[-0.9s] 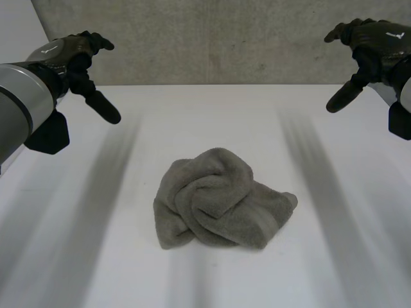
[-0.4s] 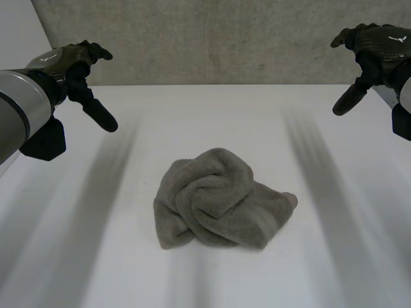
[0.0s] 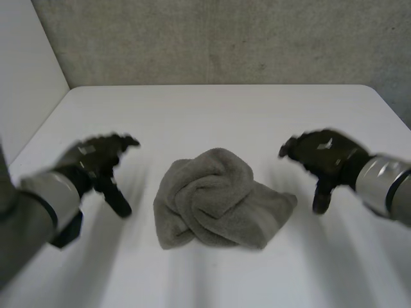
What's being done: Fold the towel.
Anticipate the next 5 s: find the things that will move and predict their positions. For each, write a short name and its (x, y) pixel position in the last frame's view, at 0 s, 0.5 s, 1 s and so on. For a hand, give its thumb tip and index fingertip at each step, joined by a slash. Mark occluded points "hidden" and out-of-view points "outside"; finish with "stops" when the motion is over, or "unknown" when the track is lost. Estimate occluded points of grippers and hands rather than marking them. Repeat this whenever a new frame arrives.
gray towel: (218, 201) (217, 203) (218, 151) (211, 172) (203, 194) (203, 194) (204, 193) (189, 190) (182, 191) (179, 193) (188, 184)
left black-gloved robot hand: (127, 212)/(137, 144) (171, 228)/(177, 180) (120, 153)/(126, 98) (127, 170)/(135, 112) (133, 187)/(145, 126) (136, 231)/(164, 188) (124, 206)/(141, 179) (77, 161)/(83, 146) (65, 162)/(69, 150) (64, 169)/(69, 158) (55, 143)/(62, 131)
right black-gloved robot hand: (319, 210)/(281, 154) (281, 228)/(261, 197) (326, 122)/(307, 95) (319, 150)/(296, 113) (311, 178)/(284, 132) (311, 251)/(278, 196) (296, 240)/(269, 185) (258, 232)/(232, 178) (276, 228)/(252, 183) (293, 212)/(274, 184) (307, 156)/(295, 141)

